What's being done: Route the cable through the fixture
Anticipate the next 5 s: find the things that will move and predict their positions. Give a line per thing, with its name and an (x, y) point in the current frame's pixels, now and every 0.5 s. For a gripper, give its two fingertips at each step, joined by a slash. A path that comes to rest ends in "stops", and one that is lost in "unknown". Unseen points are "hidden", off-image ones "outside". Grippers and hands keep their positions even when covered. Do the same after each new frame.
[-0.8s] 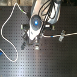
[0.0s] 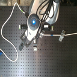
white cable: (29, 30) (29, 30) (30, 32) (31, 33) (31, 32) (31, 31) (31, 32) (30, 31) (30, 31) (30, 31) (30, 32)
robot's right gripper: (36, 31)/(37, 30) (37, 31)/(37, 31) (38, 34)/(39, 34) (41, 35)/(41, 35) (40, 30)/(41, 29) (40, 29)/(41, 28) (40, 32)/(40, 31) (40, 30)/(40, 29) (39, 30)/(39, 29) (39, 31)/(39, 31) (39, 32)/(39, 31)

